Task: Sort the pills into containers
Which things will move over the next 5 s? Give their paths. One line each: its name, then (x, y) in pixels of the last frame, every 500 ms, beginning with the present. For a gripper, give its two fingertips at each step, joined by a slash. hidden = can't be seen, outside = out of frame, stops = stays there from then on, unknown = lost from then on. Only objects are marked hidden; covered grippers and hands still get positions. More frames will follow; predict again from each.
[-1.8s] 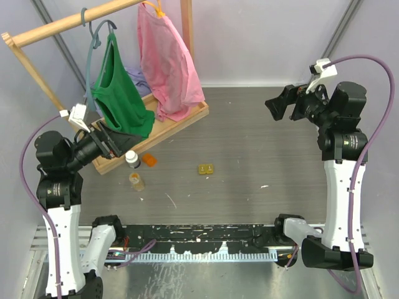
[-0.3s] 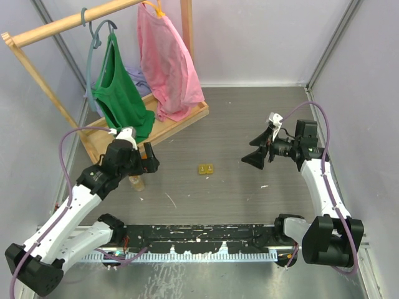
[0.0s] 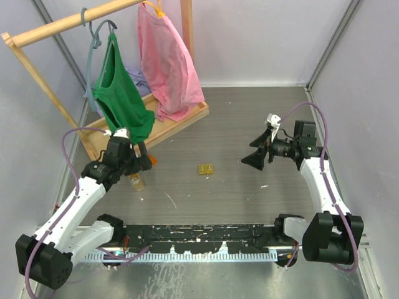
robot's left gripper: (129, 168)/(151, 162) (124, 163)/(146, 156) (125, 164)/(147, 158) (124, 164)/(145, 157) (128, 162)/(146, 157) (137, 163)/(153, 159) (162, 165)/(167, 165) (188, 170)/(190, 170) (207, 175)/(209, 175) (199, 171)/(202, 171) (174, 167)/(185, 170)
robot's right gripper: (242, 160)/(249, 144) (242, 160)/(249, 145) (241, 161)/(249, 146) (241, 161)/(248, 146) (241, 162)/(248, 147) (240, 163)/(247, 147) (238, 164)/(245, 149) (238, 164)/(245, 149) (238, 164)/(245, 149) (238, 164)/(245, 149) (236, 180)/(230, 158)

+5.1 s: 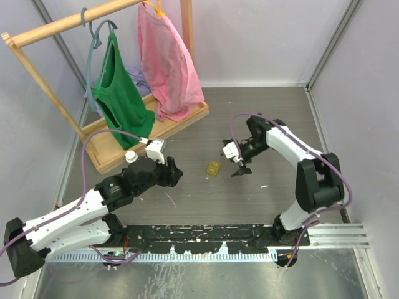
yellow pill box: (213, 168) (213, 168) (214, 169) (214, 170) (211, 164) (210, 154) hidden hidden (219, 139) (217, 144) (214, 152)
robot's left gripper: (170, 169)/(182, 172) (163, 172)/(174, 174) (163, 173)/(174, 175) (163, 174)/(174, 176) (164, 174)/(174, 176) (164, 174)/(175, 176) (171, 170)/(181, 173) (175, 166)/(185, 168) (174, 164)/(184, 167) (177, 166)/(186, 171) (181, 165)/(188, 171)
robot's right gripper: (231, 175)/(222, 156) (224, 172)/(210, 157) (220, 173)/(209, 164) (220, 173)/(213, 166) (217, 169)/(212, 161) (211, 161)/(208, 152) (217, 146)/(216, 134) (227, 131)/(226, 119) (227, 130)/(224, 118) (220, 145)/(217, 134) (215, 155)/(213, 143)

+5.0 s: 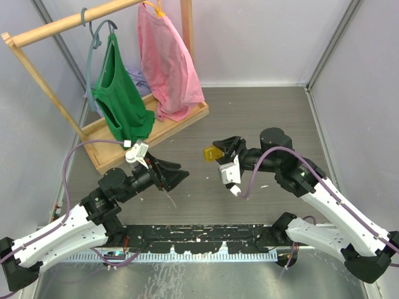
yellow pill box: (213, 153) (221, 168) (227, 179) (226, 179) (226, 179) hidden hidden (215, 155) (211, 153) hidden hidden
robot's left gripper: (181, 165)/(188, 171) (177, 169)/(186, 177) (181, 173)/(191, 184) (176, 172)/(186, 185) (177, 173)/(186, 185) (177, 174)/(186, 186) (178, 173)/(189, 183) (190, 168)/(200, 167) (202, 163)/(212, 159) (203, 159)/(214, 154) (205, 156)/(211, 154)
robot's right gripper: (215, 155)/(213, 143) (229, 182)/(228, 171) (232, 186)/(232, 177) (229, 187)/(228, 173) (223, 188)/(223, 172) (222, 185)/(223, 173) (213, 172)/(216, 163) (206, 153)/(212, 150) (201, 150)/(208, 149) stops

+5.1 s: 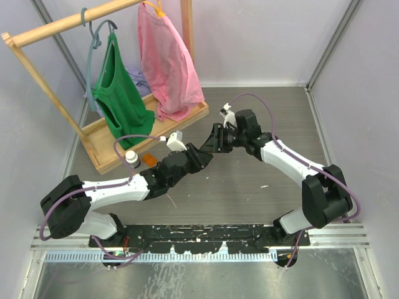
yellow pill box: hidden (206, 156) (204, 156) (202, 156) (200, 155) (199, 155) (199, 154) (198, 154) (197, 152) stops
robot's left gripper: (205, 156)/(210, 154) (203, 158)/(207, 157) (201, 159)/(205, 159) (198, 159)/(202, 159) (196, 159)/(200, 159) (196, 158)/(200, 159) (196, 158)/(200, 158) (194, 157)/(198, 157) stops
robot's right gripper: (200, 150)/(207, 151) (201, 152)/(207, 153) (201, 153)/(206, 155) (199, 152)/(206, 156) (196, 147)/(206, 148) (195, 151)/(204, 152) (196, 151)/(203, 152) (197, 149)/(202, 151) (195, 146)/(204, 150) (192, 145)/(201, 146) (192, 146)/(202, 147)

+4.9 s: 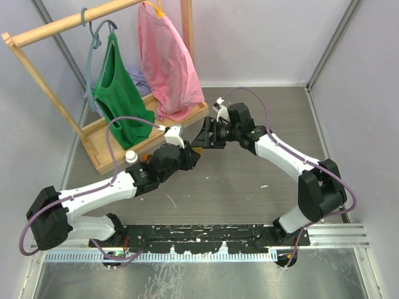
robot's right gripper: (192, 145)/(202, 146) (192, 147)/(200, 148) (193, 148)/(199, 149) (193, 146)/(200, 150) (198, 140)/(207, 142) (189, 146)/(201, 143) (195, 145)/(204, 144) (201, 144)/(207, 143) (207, 140)/(212, 138) (209, 144)/(215, 135) (213, 145)/(220, 139)

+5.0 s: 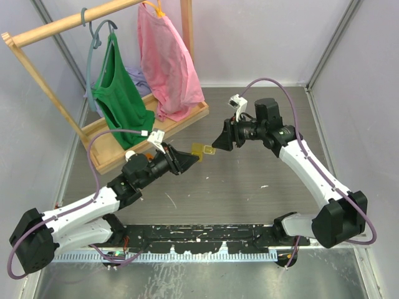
yellow pill box: (200, 151) (203, 152) (206, 153) (209, 154) (212, 152) (216, 150) (217, 151) (218, 157) (215, 171) (214, 176) (214, 176)
robot's left gripper: (194, 155)/(197, 156) (198, 157)/(200, 158) (197, 157)/(200, 157) (204, 159)/(206, 158) (210, 154)/(212, 153) (212, 155)/(215, 154) (210, 156)/(216, 154) (183, 156)/(197, 156) (172, 165)/(185, 166) (170, 167)/(182, 168) (177, 171)/(184, 172)
robot's right gripper: (213, 145)/(220, 139) (211, 147)/(218, 141) (222, 150)/(228, 146) (226, 150)/(231, 151) (223, 149)/(225, 151) (224, 147)/(224, 147) (224, 147)/(224, 147) (226, 148)/(226, 148) (218, 167)/(218, 166) (217, 165)/(221, 160) (227, 177)/(227, 175)

